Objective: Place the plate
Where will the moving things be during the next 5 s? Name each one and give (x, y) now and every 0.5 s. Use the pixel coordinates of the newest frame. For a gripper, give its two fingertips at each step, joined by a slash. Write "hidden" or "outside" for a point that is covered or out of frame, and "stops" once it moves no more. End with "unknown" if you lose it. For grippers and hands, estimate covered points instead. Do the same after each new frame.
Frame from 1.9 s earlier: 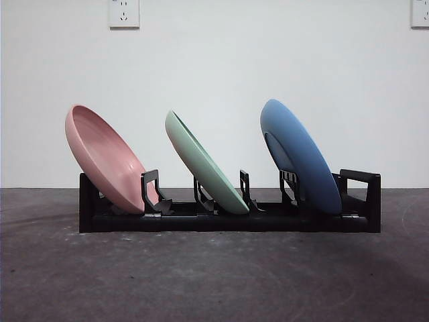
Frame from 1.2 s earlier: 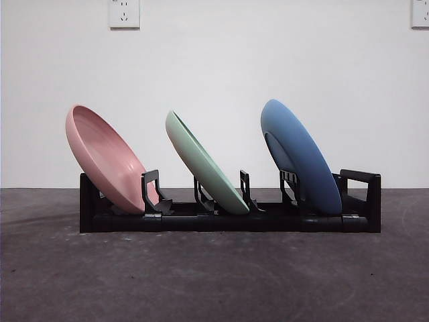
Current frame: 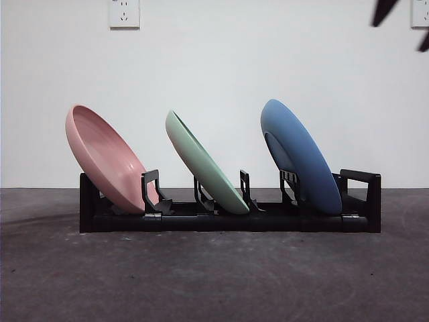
blue plate: (301, 157) (301, 157) (301, 157) (298, 138) (298, 64) (322, 7) (373, 40) (361, 89) (291, 161) (238, 221) (213, 247)
right gripper: (374, 26)/(420, 51) (262, 66)/(295, 83) (254, 104)/(277, 112) (262, 91)/(267, 91) (261, 31)/(267, 32) outside outside (314, 54)/(320, 50) (259, 125)/(264, 119) (207, 226)/(211, 216) (196, 281)/(193, 266)

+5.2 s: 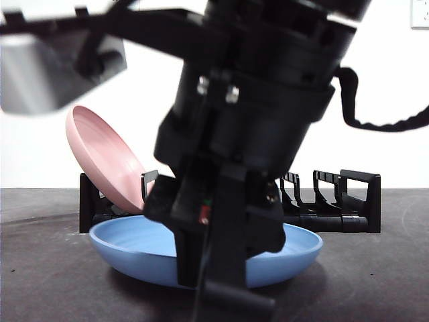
blue plate: (206, 250) (221, 260) stops
pink plate: (112, 160) (112, 160) (112, 160) (112, 160) (112, 160) (112, 160) (112, 160) (110, 159) (102, 124) (70, 81) (47, 54)
left gripper: outside outside outside outside outside (53, 85)/(93, 81) (57, 108)/(95, 108) (69, 116)/(81, 116) (63, 83)/(69, 83) (29, 41)/(36, 40) outside
right gripper: (194, 295)/(188, 276) (221, 313)/(208, 293) (146, 169)/(162, 159) (270, 33)/(291, 41) (334, 42)/(357, 51) (348, 54)/(371, 64) (349, 56)/(372, 65) (352, 57)/(374, 67) (354, 60)/(377, 69) (357, 63)/(380, 72) (358, 63)/(381, 72)

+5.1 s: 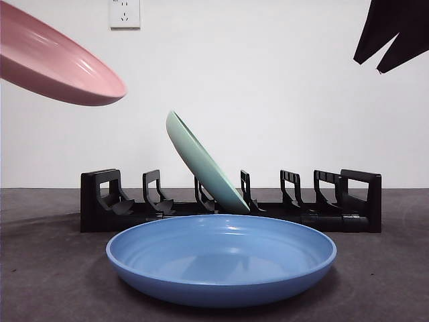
blue plate: (221, 260) (221, 260) (221, 260) (221, 260) (205, 262) stops
pink plate: (44, 52) (99, 120) (180, 199) (220, 244) (204, 229) (202, 243) (202, 250) stops
green plate: (206, 164) (206, 164) (206, 164) (206, 164) (206, 164) (206, 164) (206, 164) (206, 164) (206, 164) (206, 165) (201, 147)
left gripper: outside outside (76, 192)/(88, 182) (114, 239)/(123, 235) (99, 188)/(143, 172) (51, 60)/(87, 48) outside outside outside outside outside
right gripper: (358, 63)/(381, 72) (358, 63)/(381, 73) (359, 64)/(381, 73) (360, 65)/(383, 74) (361, 66)/(383, 75) (357, 63)/(380, 73) (290, 59)/(315, 73) (184, 54)/(211, 73) (156, 92)/(182, 103) (161, 119)/(181, 125) (162, 108)/(168, 106)

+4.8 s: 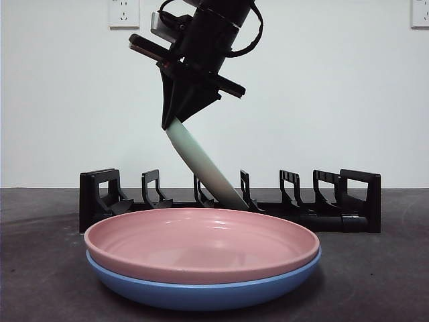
green plate: (206, 166) (194, 113) (196, 30) (205, 17) (234, 13) (256, 57) (225, 115) (195, 167) (181, 184) (192, 233) (198, 238)
right gripper: (164, 129)/(171, 127) (158, 71)/(164, 70) outside outside outside (232, 30)/(237, 23) (211, 123)/(216, 114) (198, 192)/(203, 182) (201, 215)/(205, 200) (225, 268)/(219, 243) (237, 278)/(223, 243)

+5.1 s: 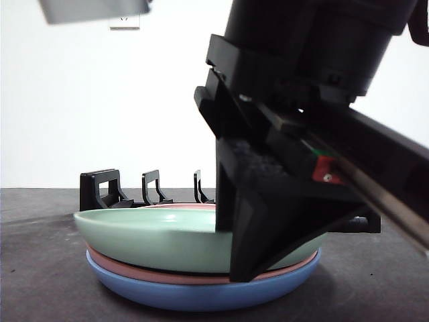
right gripper: (240, 280)/(225, 243) (174, 152)/(179, 134) (246, 47)/(271, 42) (351, 51)/(364, 51) (383, 55)/(390, 56) (387, 59)/(391, 59) (386, 55)/(390, 56) outside outside outside outside

